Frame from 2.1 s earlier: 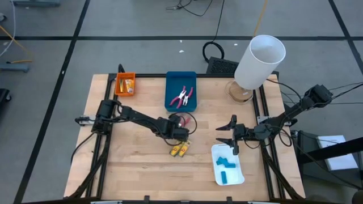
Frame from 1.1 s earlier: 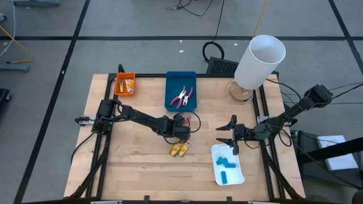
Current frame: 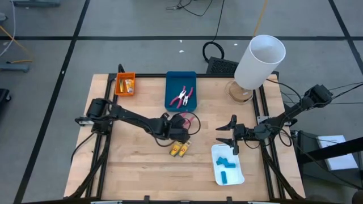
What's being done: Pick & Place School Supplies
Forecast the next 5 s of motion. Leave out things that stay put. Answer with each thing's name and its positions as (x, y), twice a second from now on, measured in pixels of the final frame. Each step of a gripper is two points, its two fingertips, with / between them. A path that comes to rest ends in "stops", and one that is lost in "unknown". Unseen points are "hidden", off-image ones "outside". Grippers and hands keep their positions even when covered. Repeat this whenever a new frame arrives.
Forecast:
pink-handled pliers: (184, 124) (180, 125) (181, 126) (181, 126) (181, 126) (180, 126) (179, 125) (179, 120) (179, 115) (179, 106) (179, 95)
robot's left gripper: (180, 122)/(183, 125) (182, 118)/(182, 118) (177, 128)/(182, 134) (175, 126)/(181, 133) (175, 124)/(181, 130) (170, 127)/(176, 132) (172, 127)/(176, 130) (174, 127)/(176, 129) (178, 122)/(180, 125) (177, 104)/(180, 106) (173, 87)/(176, 89)

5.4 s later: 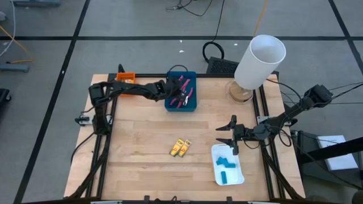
robot's left gripper: (177, 89)/(180, 91) (176, 89)/(181, 91) (186, 115)/(189, 120) (178, 149)/(180, 155) (183, 144)/(185, 151) (184, 147)/(182, 153) (185, 143)/(185, 154) (183, 142)/(187, 153) (174, 139)/(179, 150) (177, 142)/(180, 151) (183, 144)/(184, 149)

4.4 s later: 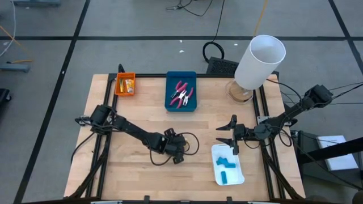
yellow glue pack: (183, 148) (183, 148) (178, 133) (156, 102) (136, 87) hidden hidden hidden hidden (123, 86) (123, 86)
robot's left gripper: (176, 141)/(179, 151) (182, 144)/(184, 150) (184, 134)/(185, 137) (156, 101)/(158, 102) (143, 94)/(146, 95) (129, 86)/(132, 86) (125, 83)/(128, 83) (122, 84)/(127, 84) (124, 85)/(133, 87) (149, 107)/(155, 112) (165, 143)/(169, 152)

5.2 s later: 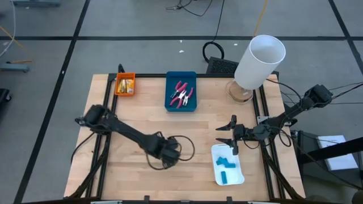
yellow glue pack: hidden hidden hidden hidden hidden (166, 120) hidden hidden hidden (126, 83) (126, 84)
robot's left gripper: (165, 145)/(169, 154) (167, 143)/(172, 151) (165, 144)/(170, 152) (167, 146)/(170, 150) (170, 141)/(172, 145) (159, 115)/(162, 118) (138, 92)/(143, 94) (126, 90)/(130, 90) (123, 82)/(127, 82) (120, 82)/(129, 82) (129, 77)/(140, 80)

